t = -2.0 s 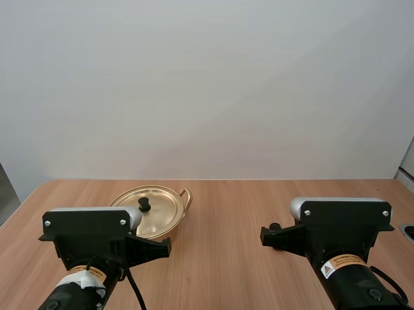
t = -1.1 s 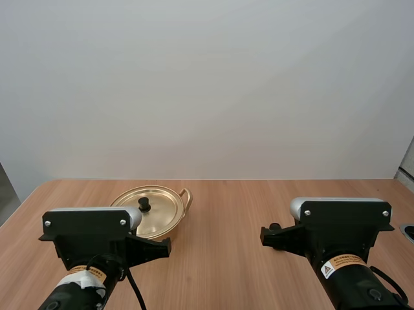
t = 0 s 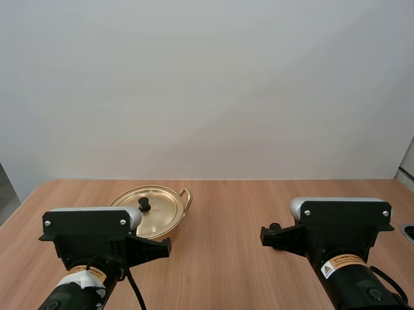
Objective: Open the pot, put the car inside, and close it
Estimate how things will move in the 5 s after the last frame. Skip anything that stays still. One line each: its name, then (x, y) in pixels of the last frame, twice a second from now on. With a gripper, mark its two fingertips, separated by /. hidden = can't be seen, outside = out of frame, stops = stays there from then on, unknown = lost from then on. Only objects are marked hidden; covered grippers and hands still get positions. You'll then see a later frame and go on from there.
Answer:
robot's left gripper: (134, 218)/(134, 218) (134, 218)/(134, 218) (134, 218)/(134, 218) (125, 188)/(125, 188) (55, 59)/(55, 59) (98, 55)/(98, 55) (110, 48)/(110, 48) (132, 135)/(133, 135) (134, 165)/(149, 170) (130, 171)/(152, 178) (136, 195)/(156, 205)
robot's right gripper: (298, 206)/(298, 206) (298, 206)/(298, 206) (298, 206)/(298, 206) (300, 193)/(300, 193) (332, 107)/(332, 107) (340, 79)/(340, 79) (296, 160)/(296, 160) (289, 195)/(289, 195) (303, 162)/(303, 162) (301, 173)/(301, 173) (300, 174)/(300, 174)

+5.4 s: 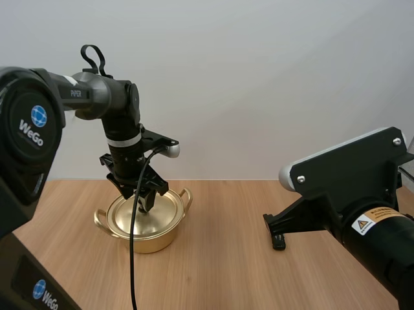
gold pot lid with black knob: (145, 212) (145, 212) (145, 212) (144, 188) (129, 80) hidden hidden hidden hidden hidden hidden
robot's left gripper: (129, 195)/(149, 206) (133, 202)/(153, 212) (140, 199)/(149, 204) (139, 190)/(148, 195) (133, 80)/(146, 85) outside outside outside outside outside outside
robot's right gripper: (300, 175)/(300, 175) (300, 177)/(300, 177) (299, 178)/(299, 178) (299, 178)/(299, 178) (298, 182)/(298, 182) (301, 176)/(301, 176) (293, 147)/(293, 147) (283, 171)/(296, 166) (265, 193)/(294, 186) (264, 208)/(290, 202) (264, 222)/(289, 214)

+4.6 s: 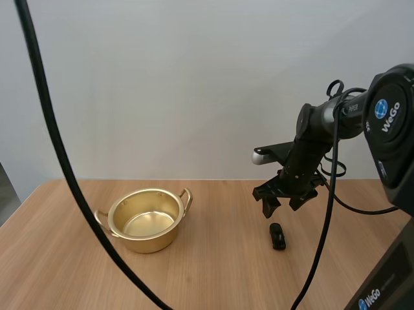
black toy car: (277, 236) (277, 236) (277, 236) (253, 190) (230, 144) (183, 155) (153, 194) (145, 217) (150, 223) stops
robot's right gripper: (264, 211)/(290, 204) (264, 227)/(288, 220) (266, 231)/(282, 227) (267, 225)/(279, 222) (227, 134)/(240, 130) (157, 145)/(168, 138) (137, 197)/(146, 188) (135, 218)/(142, 208) (138, 225)/(144, 214) (139, 226)/(145, 216) (137, 228)/(147, 211)

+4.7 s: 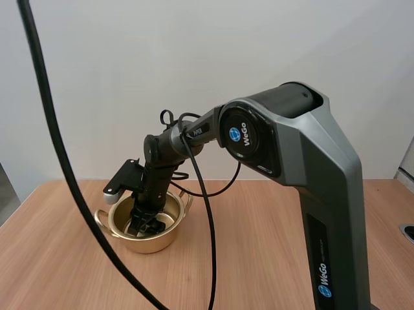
gold pot lid with black knob: hidden hidden hidden hidden (110, 20) (121, 67) (131, 122) (142, 178) (144, 199) (142, 202) (143, 206)
robot's left gripper: outside outside outside outside outside/(113, 3) (121, 89)/(134, 94) (134, 158)/(145, 162) (137, 173)/(147, 176) (139, 186)/(148, 189) (135, 189)/(144, 193) (137, 194)/(147, 197)
robot's right gripper: (138, 229)/(146, 214) (132, 214)/(143, 197) (162, 130)/(163, 130) (259, 35)/(259, 35) outside outside outside outside outside stops

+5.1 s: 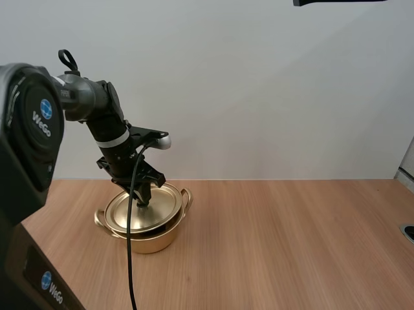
robot's left gripper: (138, 194)/(147, 198) (138, 201)/(148, 205) (134, 199)/(157, 207) (142, 107)/(170, 111) outside (45, 4)/(101, 9) (77, 65)/(126, 71) (74, 112)/(125, 118) (96, 163)/(138, 170) (107, 197)/(145, 200) (111, 210)/(148, 214)
robot's right gripper: outside outside outside (329, 16)/(329, 16) (309, 73)/(309, 73) (309, 64)/(309, 64) (325, 59)/(325, 59) (320, 52)/(320, 52) (319, 56)/(319, 56) (296, 78)/(296, 78) (297, 81)/(297, 81)

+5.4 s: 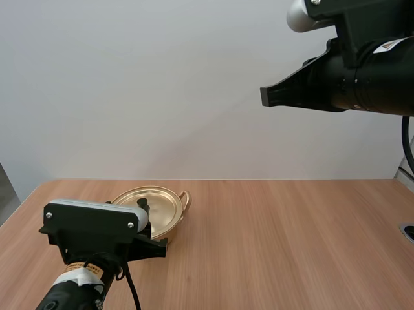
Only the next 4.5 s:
robot's left gripper: (110, 208)/(147, 211) (123, 218)/(140, 220) (129, 219)/(129, 219) (130, 223)/(130, 223) stops
robot's right gripper: (297, 81)/(297, 81) (298, 82)/(298, 82) (298, 82)/(298, 82) (298, 101)/(298, 101) (295, 159)/(295, 159) (283, 193)/(302, 187) (297, 201)/(298, 201) (291, 225)/(291, 225) (296, 227)/(296, 227) (297, 225)/(297, 225)

